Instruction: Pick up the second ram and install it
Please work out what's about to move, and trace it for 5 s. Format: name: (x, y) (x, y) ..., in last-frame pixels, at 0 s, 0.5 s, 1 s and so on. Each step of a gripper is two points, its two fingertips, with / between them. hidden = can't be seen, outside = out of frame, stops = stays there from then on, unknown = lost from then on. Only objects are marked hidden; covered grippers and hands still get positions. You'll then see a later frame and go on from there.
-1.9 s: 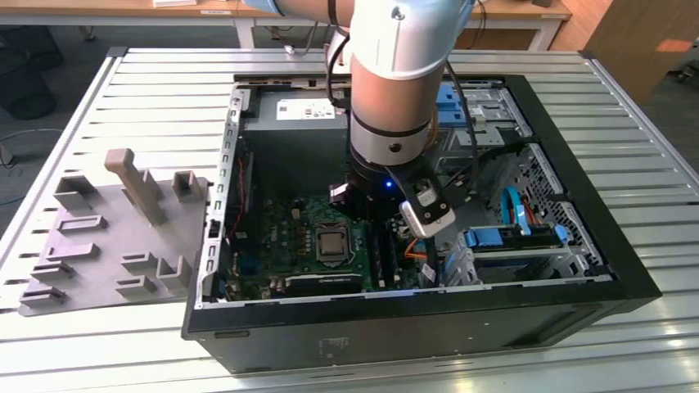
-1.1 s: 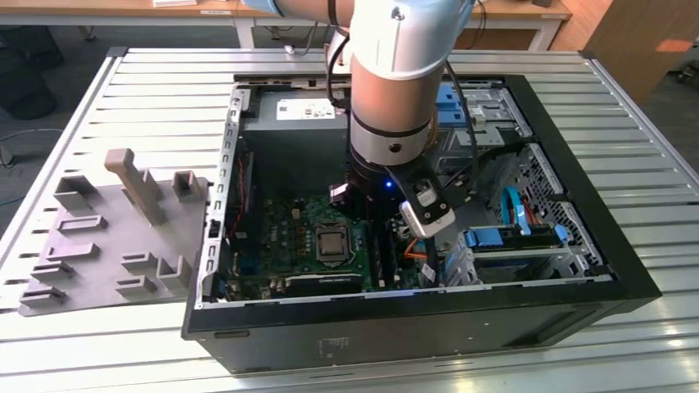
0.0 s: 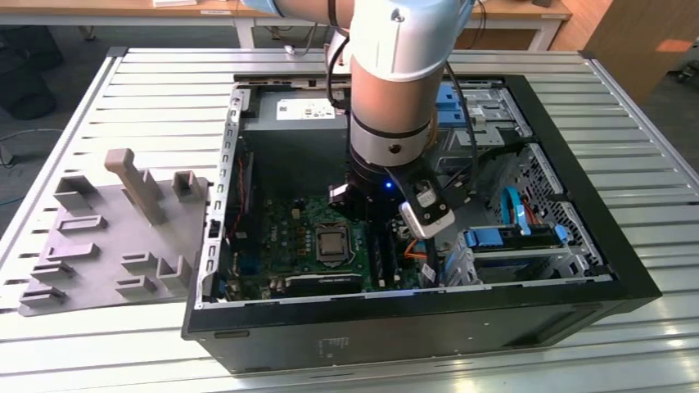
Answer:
gripper: (383, 230)/(377, 231) (383, 227)/(377, 228) (384, 222)/(378, 223) (385, 219)/(379, 219) (385, 218)/(379, 219) (382, 219)/(382, 219) (382, 219)/(382, 219) (382, 218)/(382, 218) (382, 218)/(382, 218) (382, 216)/(381, 216) (380, 209)/(380, 209)

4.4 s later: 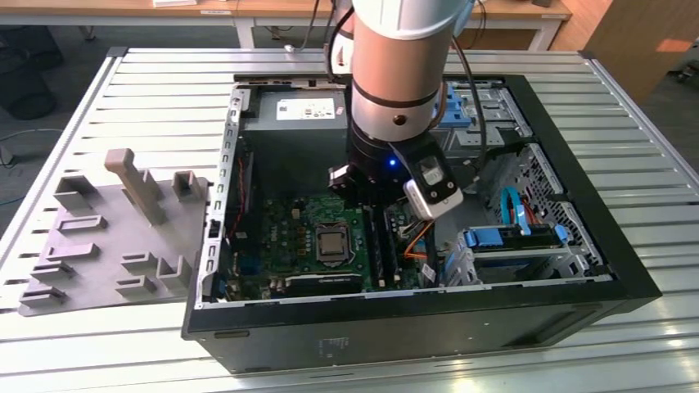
gripper: (382, 217)/(381, 217) (380, 211)/(380, 211) (379, 203)/(379, 203) (378, 197)/(377, 198) (377, 195)/(376, 195) (376, 196)/(376, 196) (376, 197)/(376, 197) stops

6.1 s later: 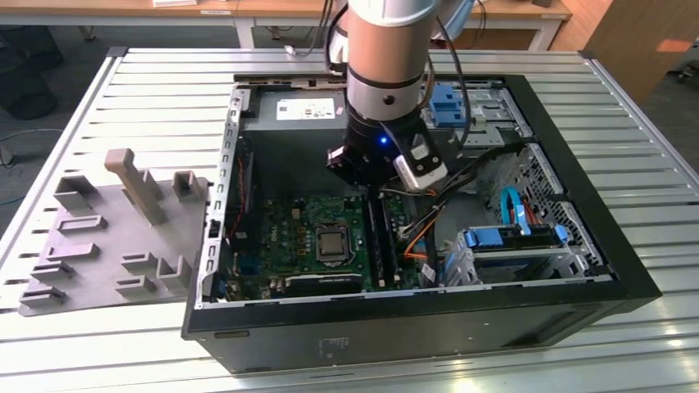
gripper: (376, 197)/(376, 197) (376, 197)/(376, 197) (378, 205)/(377, 205) (380, 215)/(379, 215) (381, 224)/(381, 224) (383, 231)/(382, 231) (384, 237)/(383, 237) (385, 243)/(384, 243) (385, 245)/(385, 245) (386, 249)/(385, 249) (386, 252)/(385, 252)

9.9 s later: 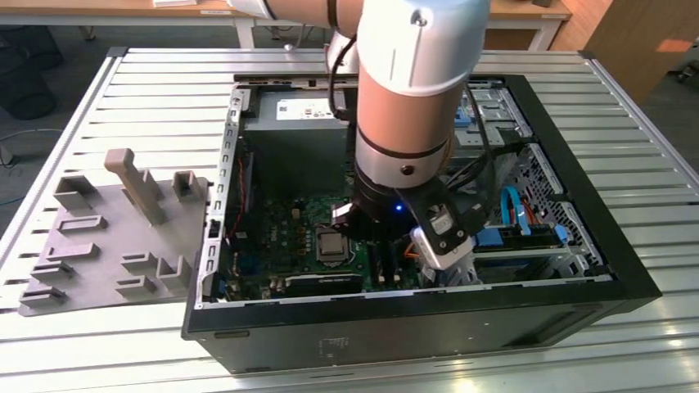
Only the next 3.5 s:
gripper: (387, 250)/(386, 250) (387, 246)/(387, 246) (387, 245)/(386, 245) (385, 237)/(385, 237) (384, 229)/(383, 229) (383, 226)/(383, 226) stops

